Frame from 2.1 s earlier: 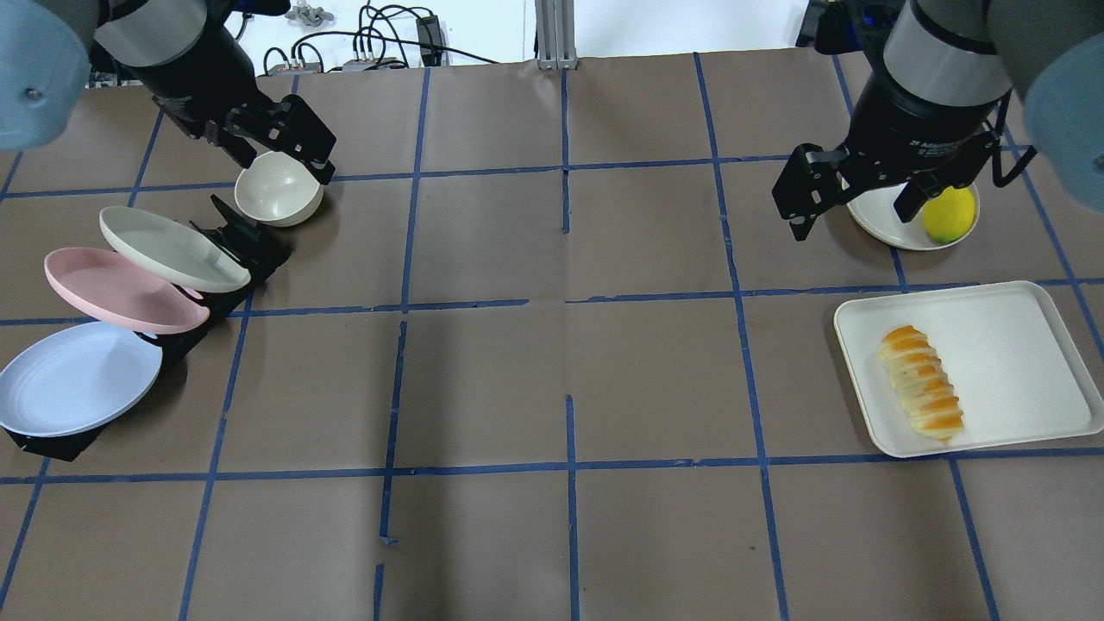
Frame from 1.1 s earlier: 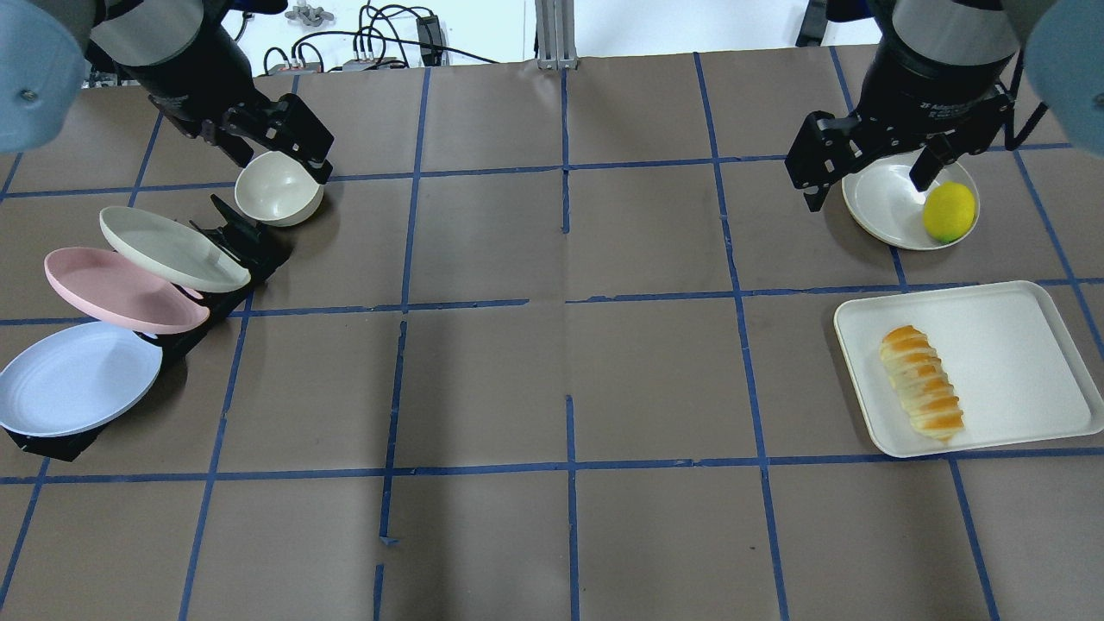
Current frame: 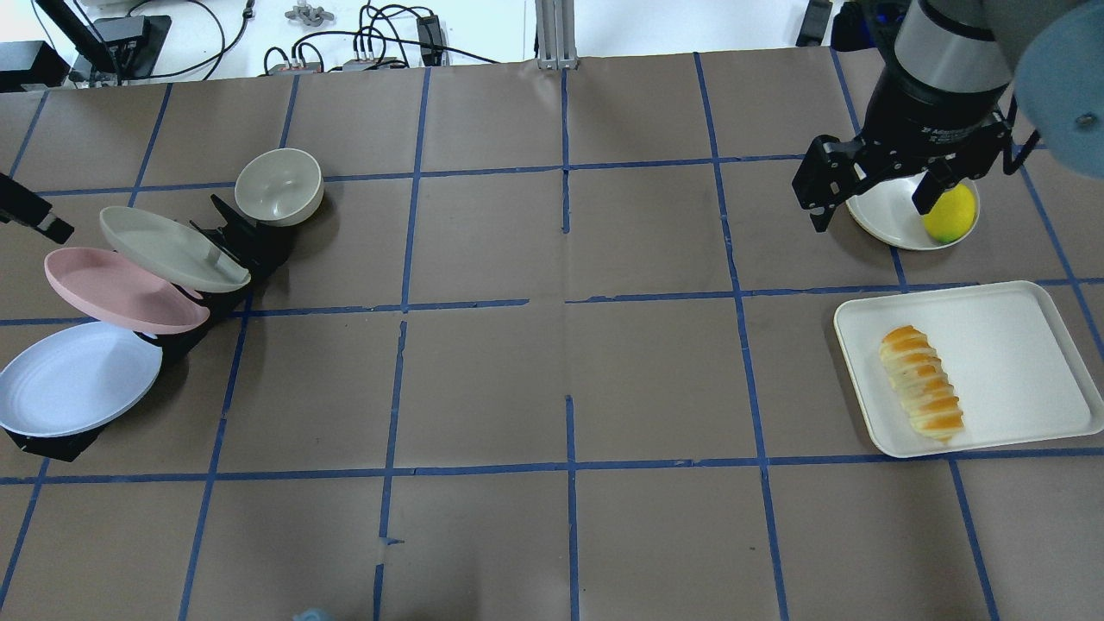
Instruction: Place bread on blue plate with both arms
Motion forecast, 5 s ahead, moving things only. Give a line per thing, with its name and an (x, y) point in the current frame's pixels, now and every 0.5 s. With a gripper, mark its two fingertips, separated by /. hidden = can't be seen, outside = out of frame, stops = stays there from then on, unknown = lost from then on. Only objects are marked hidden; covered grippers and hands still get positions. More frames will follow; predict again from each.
blue plate: (78, 378) (78, 378) (78, 378) (78, 378) (78, 378) (73, 376) (57, 368) (70, 372) (26, 376) (64, 360) (257, 271)
golden bread roll: (921, 381) (921, 381) (921, 381) (921, 381) (921, 381) (921, 381) (921, 382) (920, 385) (928, 390) (941, 379) (985, 352)
robot's left gripper: (15, 217)/(67, 236) outside/(10, 278) outside/(8, 312) (22, 319)/(52, 329) (44, 326)/(72, 336) (55, 336)/(80, 344) (67, 340)/(76, 343) (39, 331)/(41, 332) outside outside (201, 245)/(204, 245)
robot's right gripper: (822, 224)/(916, 208) (918, 280)/(995, 261) (912, 344)/(982, 330) (903, 353)/(969, 340) (900, 352)/(961, 343) (884, 363)/(940, 354) (891, 372)/(946, 359) (885, 387)/(936, 374) (916, 388)/(934, 382) (932, 376)/(940, 373) (976, 347)/(985, 344)

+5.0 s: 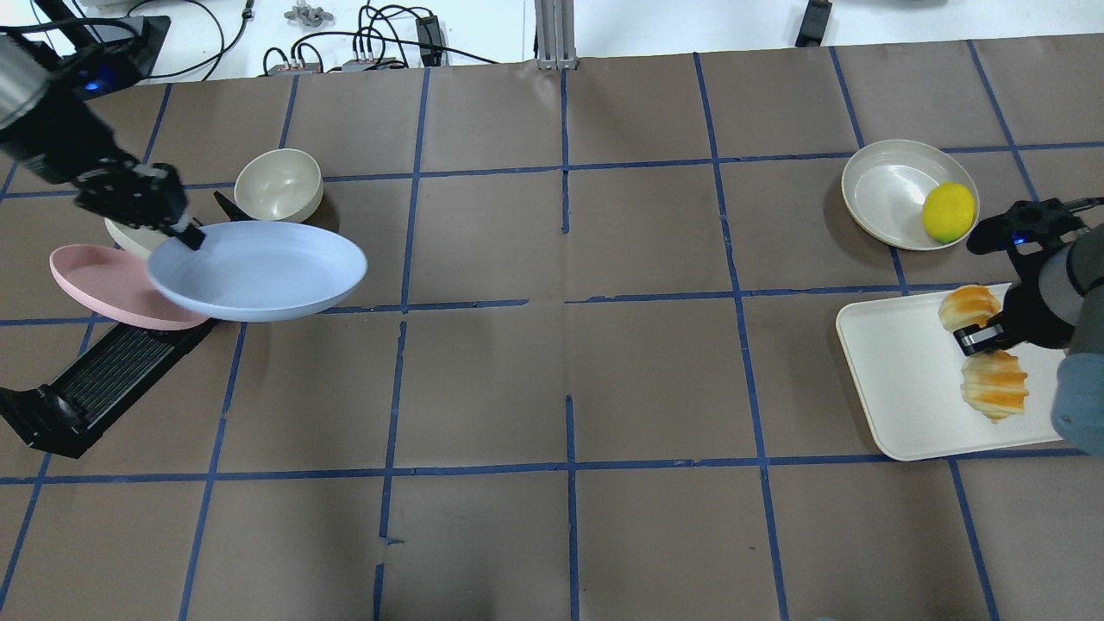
blue plate: (257, 271) (442, 252) (521, 270) (567, 290) (557, 310) stops
golden bread roll: (985, 352) (987, 315) (944, 272) (872, 231) (776, 248) (721, 275) (633, 300) (593, 300) (558, 303) (548, 316) (550, 333)
robot's left gripper: (201, 245)/(204, 245) (371, 236)/(375, 235) (451, 254)/(455, 254) (497, 264)/(507, 262) (468, 261)/(510, 251) (395, 209)/(462, 200) (329, 152)/(407, 146) (319, 134)/(399, 128) (318, 132)/(398, 127) (321, 122)/(402, 117) (353, 132)/(432, 117)
robot's right gripper: (976, 347)/(985, 344) (977, 310)/(988, 308) (940, 266)/(951, 264) (860, 217)/(871, 216) (770, 237)/(781, 236) (721, 261)/(732, 262) (638, 283)/(647, 284) (605, 282)/(613, 282) (548, 285)/(555, 283) (540, 298)/(547, 295) (553, 320)/(559, 317)

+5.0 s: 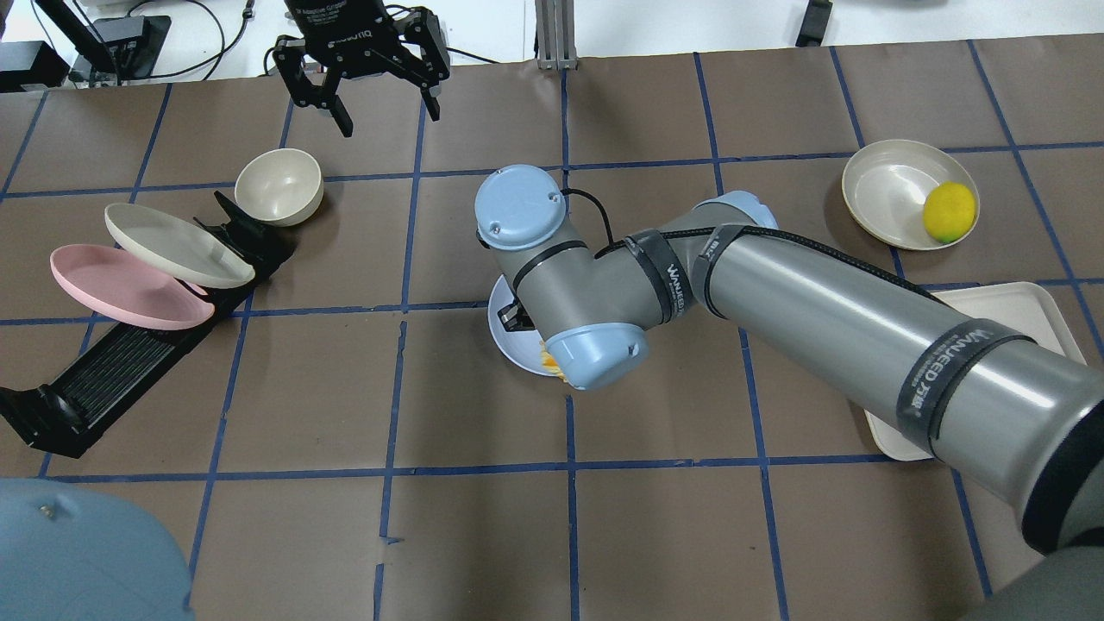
robot's left gripper: (353, 132)/(432, 117) (348, 136)/(428, 122) (344, 134)/(424, 121) (343, 133)/(424, 120) (344, 138)/(424, 126) (356, 145)/(435, 133) (443, 167)/(514, 158) (504, 224)/(569, 216) (505, 255)/(566, 248) (498, 275)/(558, 267) (479, 296)/(542, 288)
robot's right gripper: (553, 320)/(559, 317) (537, 327)/(570, 313) (526, 325)/(584, 301) (534, 276)/(598, 254) (601, 172)/(677, 156) (706, 101)/(789, 95) (766, 114)/(858, 108) (804, 128)/(900, 127) (834, 171)/(935, 171) (831, 187)/(932, 191) (829, 189)/(930, 191)

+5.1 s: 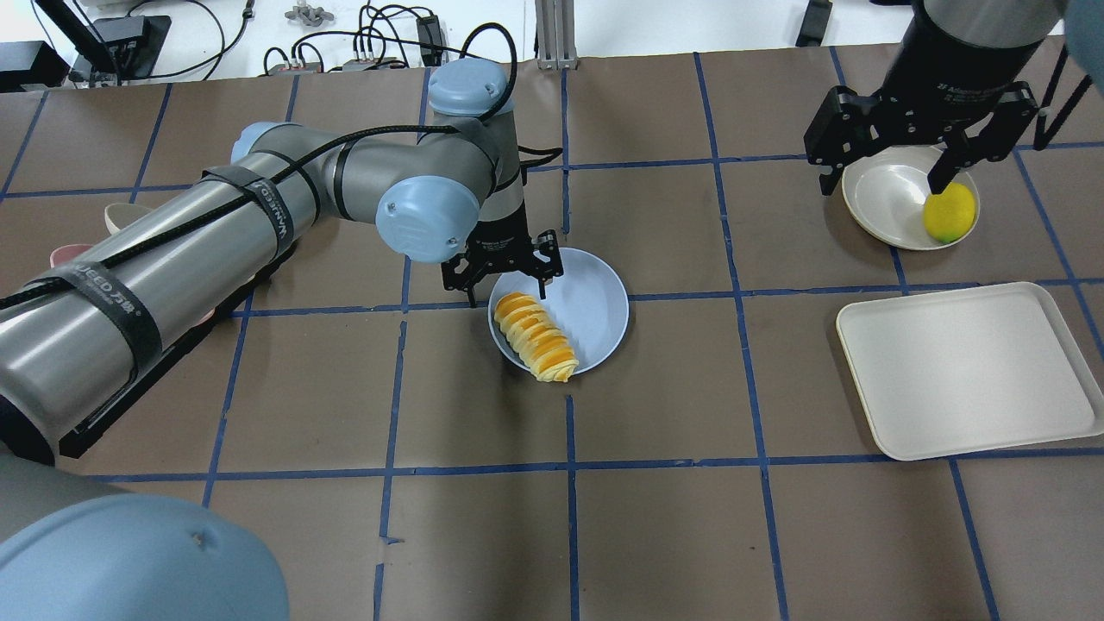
robot's left gripper: (476, 303)/(539, 294) (480, 308)/(540, 293) (485, 311)/(543, 290) (488, 317)/(543, 293) (497, 323)/(551, 298) (501, 322)/(548, 301) (439, 269)/(500, 249) (270, 216)/(347, 209) (194, 210)/(284, 207) stops
robot's right gripper: (827, 187)/(928, 187) (818, 186)/(917, 181) (810, 189)/(907, 182) (810, 189)/(908, 183) (803, 196)/(900, 189) (777, 206)/(871, 197) stops

